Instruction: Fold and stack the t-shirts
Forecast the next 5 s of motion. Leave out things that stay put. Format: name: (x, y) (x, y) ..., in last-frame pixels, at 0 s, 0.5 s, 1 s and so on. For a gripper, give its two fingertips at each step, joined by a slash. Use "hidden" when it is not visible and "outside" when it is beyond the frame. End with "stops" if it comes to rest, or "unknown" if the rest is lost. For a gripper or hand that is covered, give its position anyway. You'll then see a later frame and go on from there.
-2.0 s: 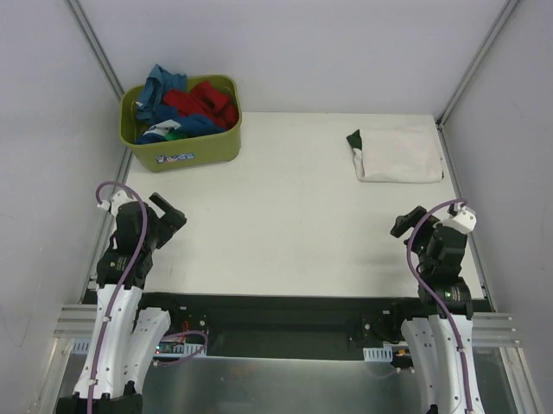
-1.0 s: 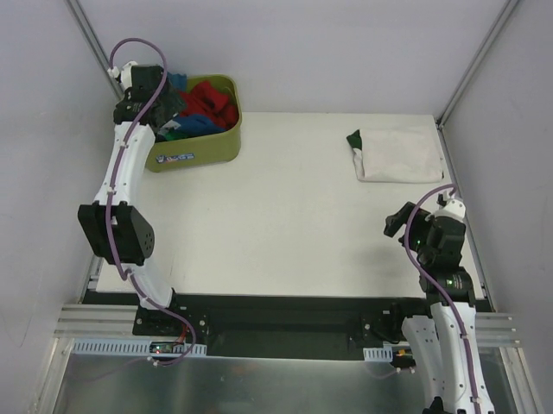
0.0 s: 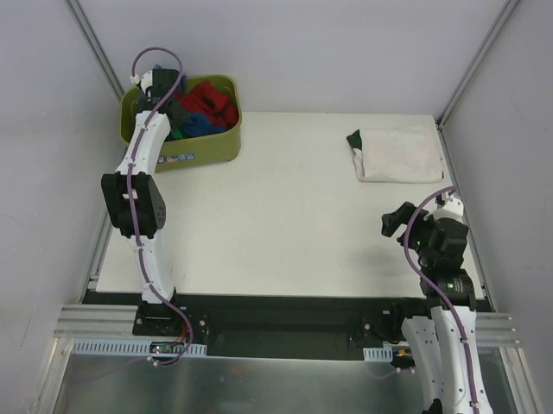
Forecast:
dark blue t-shirt with cartoon print: (185, 122) (180, 114) (187, 112) (278, 156) (280, 225) (282, 264) (282, 264) (282, 264) (279, 239) (274, 201) (287, 225)
robot's left gripper: (177, 121)/(178, 121) (160, 58)/(161, 57) (181, 48)/(182, 48) (247, 89)/(247, 89) (292, 174)/(316, 174) (233, 233)/(261, 229) (222, 300)/(242, 291) (238, 301)/(239, 301) (227, 253)/(228, 253) (172, 173)/(173, 172) (137, 165)/(138, 165)
robot's right gripper: (384, 215)/(412, 225) (385, 215)/(413, 224) (385, 216)/(413, 224) (385, 216)/(413, 224) (391, 215)/(419, 226) (366, 224)/(393, 230) (331, 255)/(360, 256) (333, 257)/(362, 261) (342, 251)/(343, 251) (386, 185)/(386, 185) (446, 180)/(446, 180)

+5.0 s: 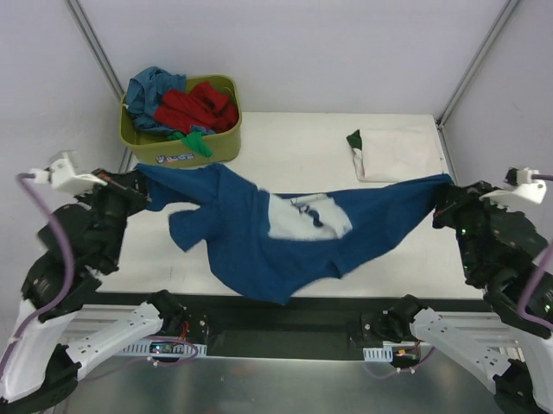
dark blue t-shirt with cartoon print: (289, 228) (282, 195) (308, 214) (321, 245) (313, 240) (315, 238) (323, 231) stops
robot's left gripper: (142, 166)/(142, 166) (155, 165)/(156, 165) (127, 158)/(128, 158) (177, 201)/(207, 190) (178, 222)/(207, 208) (167, 239)/(193, 220) (177, 240)/(199, 219) (207, 240)/(219, 227) (224, 232)/(226, 229) (229, 230)/(230, 230) (212, 223)/(212, 223)
robot's right gripper: (444, 181)/(444, 181) (443, 183)/(443, 183) (496, 162)/(496, 162) (404, 149)/(420, 149) (359, 197)/(390, 198) (283, 269)/(309, 263) (311, 234)/(337, 239) (324, 228)/(352, 231) (333, 232)/(363, 234) (325, 262)/(355, 256) (298, 298)/(317, 286)

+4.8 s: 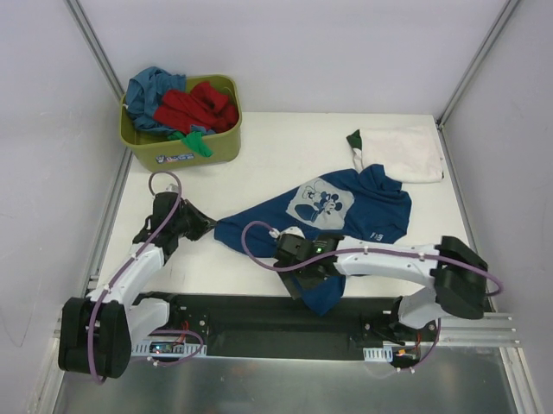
dark blue t-shirt with cartoon print: (326, 228) (324, 228) (320, 230) (308, 229) (302, 227) (304, 226) (304, 221) (289, 188) (299, 188) (303, 229) (293, 276)
robot's left gripper: (216, 222)/(217, 221) (209, 225)/(209, 225) (207, 226)/(208, 225) (201, 173)/(201, 173) (200, 200)/(200, 199) (197, 209)/(198, 208) (196, 208)/(197, 208) (188, 147)/(189, 147) (104, 123)/(104, 123) (106, 122)/(107, 122) (178, 187)/(208, 178)
robot's right gripper: (296, 292)/(319, 278) (297, 307)/(315, 295) (318, 288)/(318, 288) (356, 204)/(357, 204) (285, 291)/(303, 280) (288, 312)/(303, 305) (306, 290)/(306, 290) (366, 152)/(366, 152) (486, 128)/(486, 128) (494, 117)/(494, 117) (341, 166)/(370, 166)

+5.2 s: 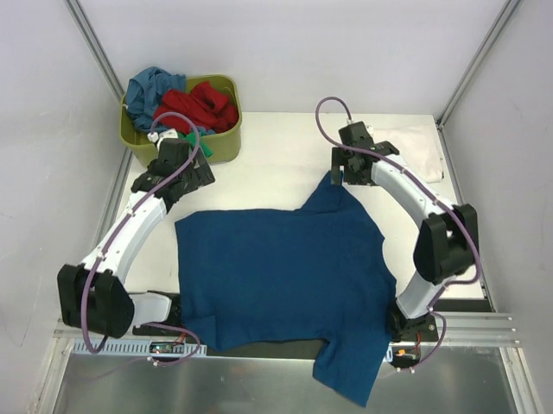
dark blue t-shirt with cartoon print: (293, 279) (293, 279) (293, 274) (289, 267) (289, 266) (289, 266) stops
robot's left gripper: (179, 187)/(208, 176) (190, 236)/(218, 225) (197, 226)/(223, 215) (193, 215)/(218, 202) (189, 222)/(215, 209) (189, 221)/(215, 208) (188, 222)/(214, 209) (188, 225)/(214, 211) (191, 227)/(217, 213) (199, 226)/(224, 213) (198, 225)/(223, 212)
robot's right gripper: (341, 182)/(370, 183) (317, 213)/(344, 214) (325, 212)/(351, 218) (331, 196)/(357, 203) (322, 180)/(341, 183) (330, 179)/(332, 180) (321, 179)/(321, 179) (279, 187)/(293, 184) (310, 172)/(329, 171) (313, 186)/(329, 183) (324, 186)/(324, 186)

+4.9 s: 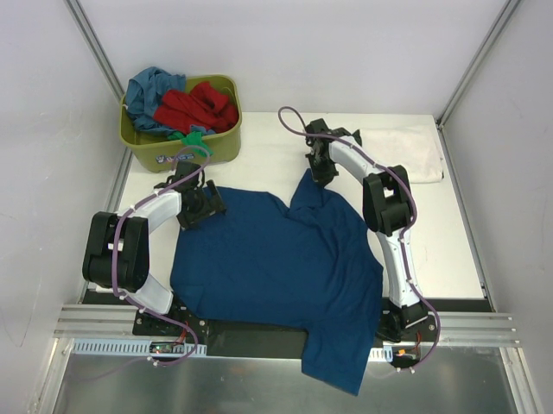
robot's right gripper: (323, 186)/(323, 186) (351, 174)/(351, 174) (358, 181)/(377, 176) (329, 167)/(350, 167) (328, 176)/(340, 178) (328, 170)/(328, 170) (296, 165)/(312, 166) (326, 180)/(335, 182) (324, 189)/(330, 190) (326, 183)/(326, 183) (304, 166)/(304, 166)

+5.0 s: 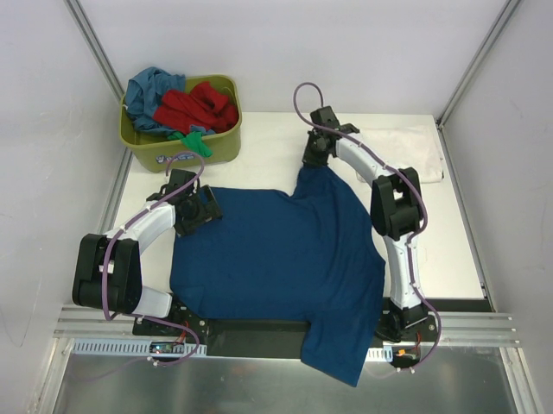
dark blue t-shirt with cartoon print: (286, 259) (286, 258) (286, 257) (285, 248) (288, 231) stops
robot's left gripper: (195, 230)/(220, 217) (195, 231)/(220, 218) (195, 227)/(221, 214) (199, 216)/(223, 203) (197, 203)/(221, 190) (194, 214)/(219, 200) (190, 274)/(212, 263) (175, 281)/(195, 270) (160, 282)/(179, 268) (182, 267)/(199, 254) (189, 271)/(198, 266)
robot's right gripper: (304, 166)/(304, 166) (275, 155)/(299, 161) (296, 172)/(321, 177) (308, 171)/(332, 177) (316, 150)/(338, 159) (309, 159)/(333, 163) (324, 235)/(351, 238) (325, 234)/(353, 237) (328, 232)/(356, 235) stops

